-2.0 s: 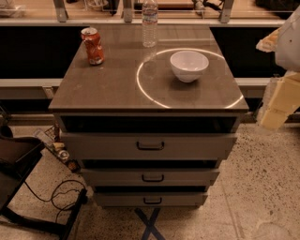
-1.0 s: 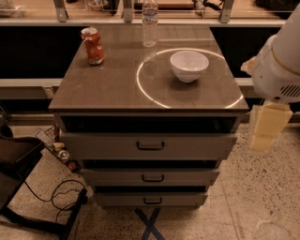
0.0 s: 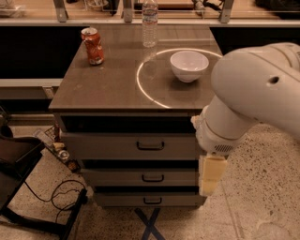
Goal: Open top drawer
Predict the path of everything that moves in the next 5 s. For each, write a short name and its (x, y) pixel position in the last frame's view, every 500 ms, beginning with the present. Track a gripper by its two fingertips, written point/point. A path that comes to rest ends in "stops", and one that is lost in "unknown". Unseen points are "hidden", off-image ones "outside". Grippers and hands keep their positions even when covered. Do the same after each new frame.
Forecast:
robot gripper with yellow fingers: (205, 195)/(192, 120) (195, 195)/(184, 123) (185, 195)/(176, 126) (176, 194)/(168, 128) (171, 192)/(162, 127) (169, 192)/(160, 127) (168, 192)/(160, 127) (168, 192)/(160, 126) (168, 194)/(160, 126) (168, 195)/(160, 124) (166, 196)/(159, 119)

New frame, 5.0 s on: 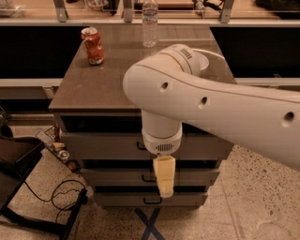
grey top drawer with black handle: (149, 143) (149, 143) (149, 143) (149, 143) (149, 143) (149, 143) (149, 143) (149, 143) (149, 146) (149, 149) (149, 150)
robot gripper with yellow fingers: (166, 196)/(159, 119) (167, 196)/(159, 123) (168, 195)/(160, 124) (167, 194)/(161, 125) (165, 196)/(159, 128) (162, 196)/(157, 130) (160, 194)/(154, 130) (158, 187)/(153, 139) (156, 180)/(153, 150) (155, 172)/(153, 161) (154, 170)/(153, 165)

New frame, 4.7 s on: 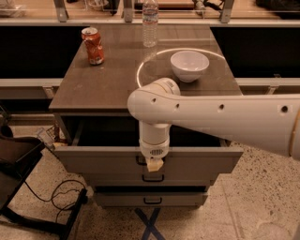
grey top drawer with black handle: (149, 150) (149, 150) (149, 150) (149, 150) (149, 150) (149, 150) (149, 150) (149, 150) (149, 150) (149, 146) (149, 143)
robot gripper with yellow fingers: (154, 170)/(153, 165) (154, 170)/(153, 165) (154, 170)/(153, 165) (154, 170)/(153, 165) (154, 170)/(153, 165) (154, 170)/(153, 165) (154, 170)/(153, 165) (154, 170)/(153, 165) (155, 171)/(153, 165) (157, 183)/(154, 149) (160, 195)/(154, 133)

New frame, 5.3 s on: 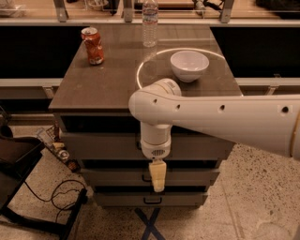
grey top drawer with black handle: (149, 143) (149, 148) (149, 152) stops
robot gripper with yellow fingers: (159, 191)/(154, 137) (156, 176)/(154, 158) (154, 174)/(152, 169) (152, 169)/(151, 165) (150, 166)/(149, 162) (161, 161)/(159, 157) (172, 156)/(169, 153) (178, 154)/(175, 151) (180, 152)/(177, 149) (180, 149)/(177, 146) (180, 147)/(177, 144)

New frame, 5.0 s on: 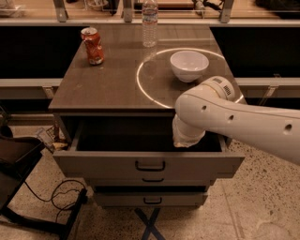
grey top drawer with black handle: (149, 151) (149, 152) (149, 152) (149, 155) (149, 157) (149, 158) (149, 159) (149, 161) (149, 163) (148, 166) (149, 167)
robot gripper with yellow fingers: (180, 147)/(177, 144) (181, 150)/(177, 147) (183, 154)/(180, 151) (184, 160)/(181, 157) (185, 164)/(181, 161) (185, 167)/(182, 164) (186, 170)/(182, 167) (184, 173)/(181, 170) (183, 177)/(180, 174) (181, 181)/(178, 178) (181, 182)/(178, 180)

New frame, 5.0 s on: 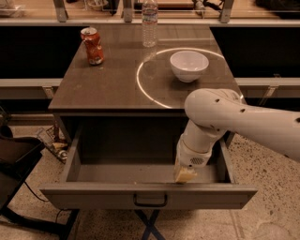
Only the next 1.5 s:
grey top drawer with black handle: (149, 167) (149, 172) stops
robot gripper with yellow fingers: (181, 182)/(178, 180) (179, 191)/(176, 188) stops

